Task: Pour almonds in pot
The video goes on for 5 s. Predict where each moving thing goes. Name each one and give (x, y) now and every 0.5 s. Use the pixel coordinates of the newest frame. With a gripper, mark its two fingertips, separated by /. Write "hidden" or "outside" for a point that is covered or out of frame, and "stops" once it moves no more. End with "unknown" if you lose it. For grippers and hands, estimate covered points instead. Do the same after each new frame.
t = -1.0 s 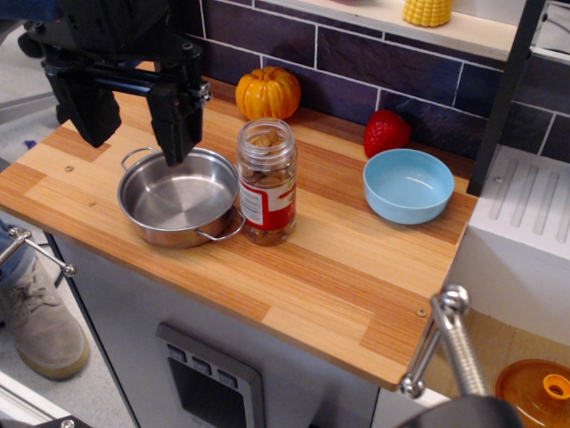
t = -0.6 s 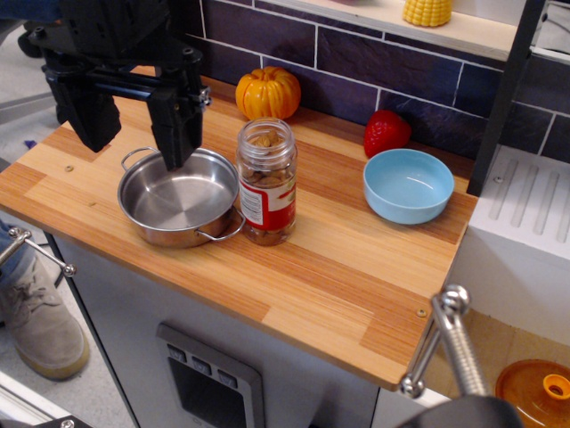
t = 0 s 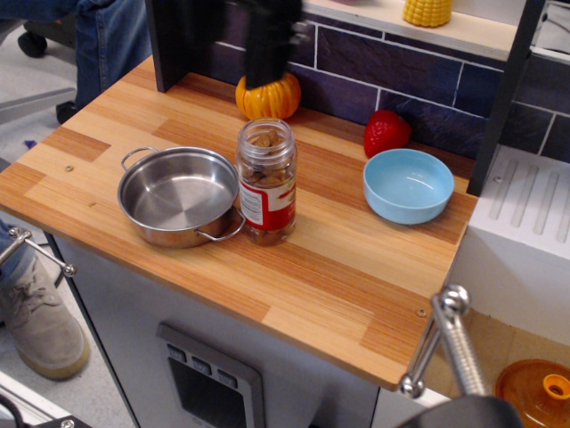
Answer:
clear almond jar with red label: (266, 183) (266, 183) (266, 183) (265, 181) (256, 171) (248, 160) (240, 138) (215, 130) (229, 128) (238, 84) (239, 68)
steel pot with two handles: (180, 196) (180, 196) (180, 196) (180, 196) (173, 194) (162, 194) (154, 193) stops
black robot gripper: (199, 53)/(258, 86) (280, 82)/(304, 138) (293, 118)/(299, 169) (283, 137)/(290, 186) (256, 143)/(255, 193) (242, 137)/(240, 186) (232, 120)/(231, 169) (214, 118)/(209, 166) (228, 116)/(227, 164) (240, 76)/(243, 120) (247, 64)/(251, 104)

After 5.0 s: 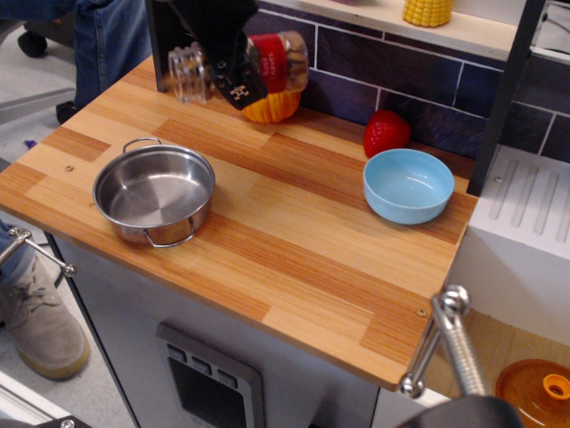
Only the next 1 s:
clear almond jar with red label: (239, 68) (228, 64) (233, 54)
black robot gripper: (247, 64)/(251, 104) (243, 63)/(247, 102) (249, 52)/(256, 89)

